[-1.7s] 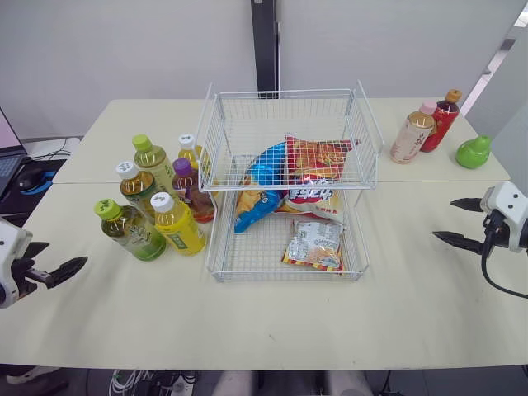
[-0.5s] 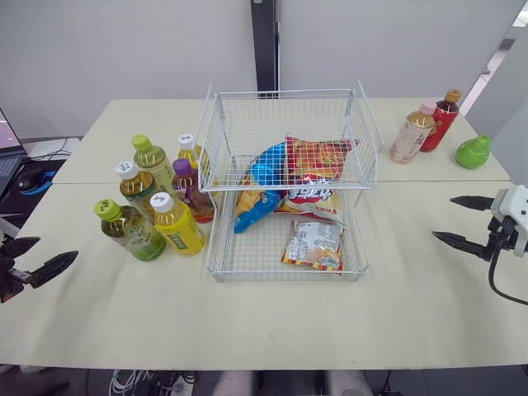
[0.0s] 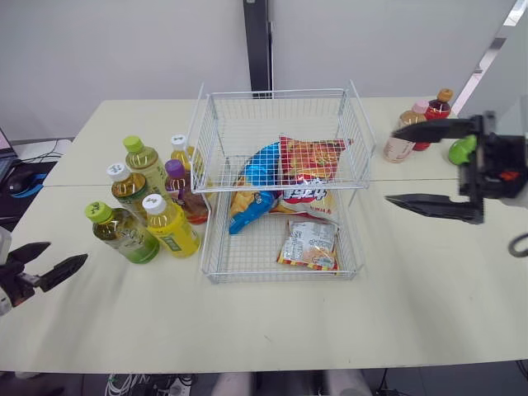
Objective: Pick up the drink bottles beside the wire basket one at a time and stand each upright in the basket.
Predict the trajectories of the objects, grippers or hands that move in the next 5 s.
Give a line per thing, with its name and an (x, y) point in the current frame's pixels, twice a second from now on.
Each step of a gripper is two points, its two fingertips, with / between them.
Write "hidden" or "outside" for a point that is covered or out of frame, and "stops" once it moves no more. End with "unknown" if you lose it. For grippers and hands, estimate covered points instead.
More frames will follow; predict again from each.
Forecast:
green tea bottle with marked green cap: (130, 231) (130, 231) (130, 231) (130, 231) (130, 231) (99, 191) (117, 95) (221, 53) (319, 92) (328, 89) (320, 89)
left gripper: (50, 243)/(87, 255) (61, 217)/(101, 226) (72, 192)/(115, 198) (89, 193)/(129, 200) (106, 199)/(125, 203) (71, 146)/(92, 153) (38, 74)/(59, 83) outside (328, 34)/(344, 50) (337, 28)/(361, 46) (299, 0)/(324, 17)
right gripper: (390, 134)/(384, 197) (358, 147)/(360, 208) (325, 159)/(335, 219) (330, 159)/(340, 218) (331, 155)/(341, 215) (335, 141)/(340, 199) (355, 136)/(353, 192) (380, 140)/(368, 189) (400, 140)/(377, 184) (399, 134)/(373, 178) (403, 123)/(374, 166)

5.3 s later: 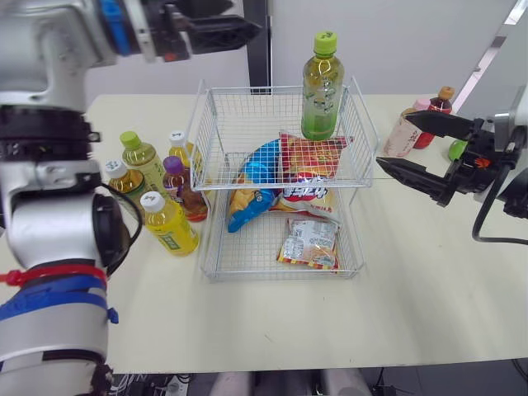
amber tea bottle with dark green label and white cap: (136, 193) (136, 193) (136, 193) (136, 193) (136, 193) (136, 193) (130, 197) (128, 158) (157, 53) (233, 49) (280, 81)
left gripper: (233, 2)/(261, 29) (106, 95)/(142, 119) (33, 165)/(85, 177) (53, 170)/(101, 177) (100, 154)/(139, 160) (117, 153)/(151, 160) (119, 158)/(141, 163) (110, 153)/(128, 158) outside (290, 0)/(303, 10) (293, 21)/(308, 34)
right gripper: (405, 116)/(375, 158) (356, 125)/(344, 174) (325, 140)/(323, 190) (315, 149)/(314, 201) (312, 156)/(310, 209) (313, 163)/(312, 215) (318, 151)/(315, 204) (333, 141)/(328, 192) (351, 136)/(341, 187) (367, 129)/(349, 176) (380, 119)/(356, 163)

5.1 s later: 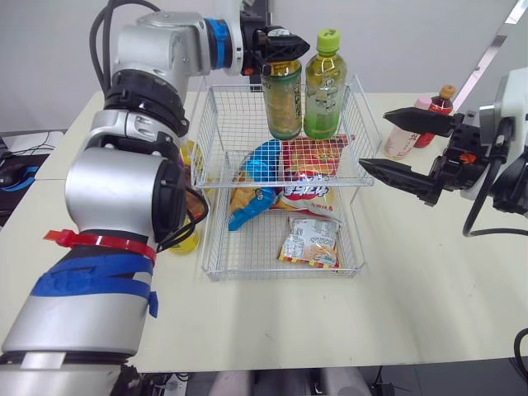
pale green plum tea bottle with green cap: hidden hidden (150, 165) (150, 165) (150, 165) (150, 165) (150, 165) (150, 165) (149, 163) (125, 107) (118, 38)
left gripper: (295, 32)/(310, 46) (293, 30)/(317, 49) (233, 0)/(260, 19) (114, 43)/(151, 58) (47, 140)/(91, 151) (64, 172)/(106, 177) (100, 134)/(138, 138) (118, 129)/(154, 133) (132, 127)/(153, 131) (108, 64)/(125, 66) (82, 0)/(99, 0)
right gripper: (383, 116)/(358, 160) (380, 120)/(356, 165) (384, 107)/(358, 154) (362, 112)/(343, 159) (338, 122)/(326, 172) (330, 135)/(319, 184) (326, 141)/(316, 189) (325, 143)/(314, 192) (323, 144)/(312, 192) (332, 139)/(321, 189) (343, 133)/(332, 184)

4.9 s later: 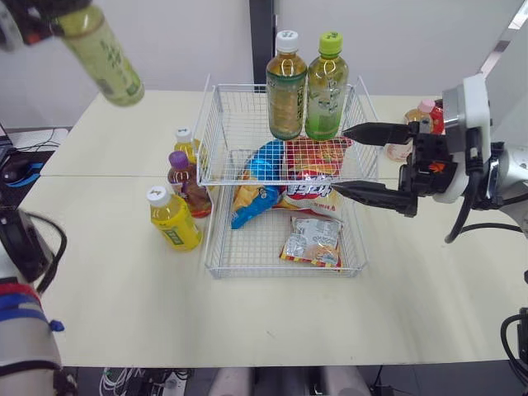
pale green plum tea bottle with green cap: (101, 51) (178, 25) (223, 59) (233, 84) (235, 86) stops
left gripper: (82, 0)/(99, 0) outside (221, 9)/(236, 14) (228, 20)/(248, 34) (215, 13)/(242, 31) (164, 24)/(196, 47) (92, 89)/(130, 111) (105, 167)/(141, 186) (133, 184)/(174, 193) (142, 185)/(180, 190) (154, 186)/(176, 189)
right gripper: (342, 134)/(331, 185) (351, 127)/(336, 177) (358, 119)/(339, 168) (359, 120)/(338, 167) (360, 122)/(338, 169) (361, 124)/(341, 169) (337, 134)/(330, 188) (328, 154)/(331, 209) (324, 159)/(328, 214) stops

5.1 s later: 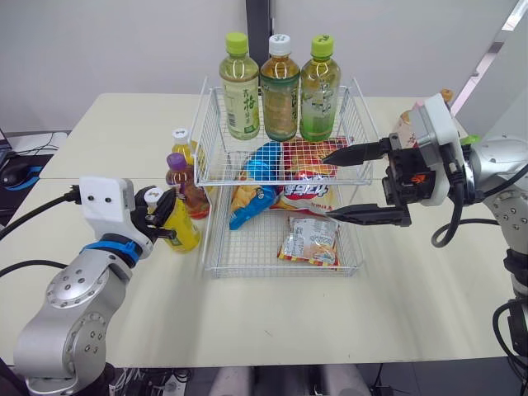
yellow drink bottle with white cap: (175, 224) (159, 183) (134, 76) (256, 85) (307, 114) stops
left gripper: (156, 186)/(175, 189) (141, 134)/(161, 137) (120, 0)/(139, 0) (269, 7)/(286, 23) (324, 49)/(342, 69) (332, 55)/(350, 75) (258, 23)/(280, 57) (119, 60)/(159, 84) (70, 150)/(116, 159) (120, 165)/(162, 169) (147, 156)/(186, 159)
right gripper: (322, 161)/(325, 214) (330, 157)/(332, 210) (349, 153)/(346, 204) (363, 140)/(353, 190) (379, 131)/(361, 179) (380, 135)/(363, 182) (374, 134)/(358, 182) (339, 137)/(329, 188) (319, 139)/(311, 190) (317, 148)/(310, 200) (325, 152)/(318, 204)

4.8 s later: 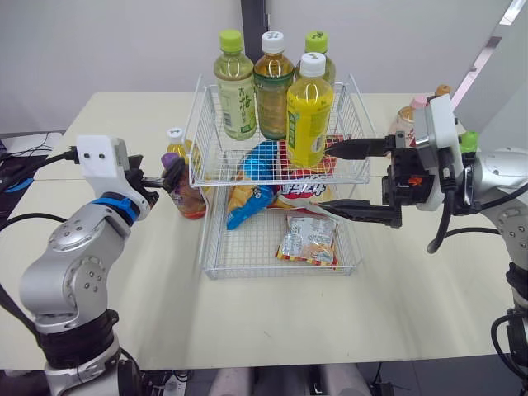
dark iced tea bottle with purple cap: (186, 189) (186, 189) (184, 188) (149, 172) (170, 139) (208, 103) (248, 103) (265, 113) stops
left gripper: (143, 156)/(182, 158) (154, 155)/(191, 160) (161, 154)/(187, 157) (126, 132)/(148, 136) (155, 86)/(176, 95) (202, 35)/(222, 50) (251, 37)/(268, 57) (274, 52)/(294, 78) (219, 21)/(247, 52) (122, 46)/(159, 72) (43, 108)/(87, 125)
right gripper: (323, 151)/(317, 204) (328, 152)/(320, 204) (329, 153)/(322, 204) (337, 149)/(330, 199) (341, 147)/(333, 196) (344, 144)/(335, 194) (347, 145)/(335, 194) (347, 145)/(336, 194) (349, 146)/(336, 195) (342, 144)/(330, 194) (331, 142)/(322, 192)

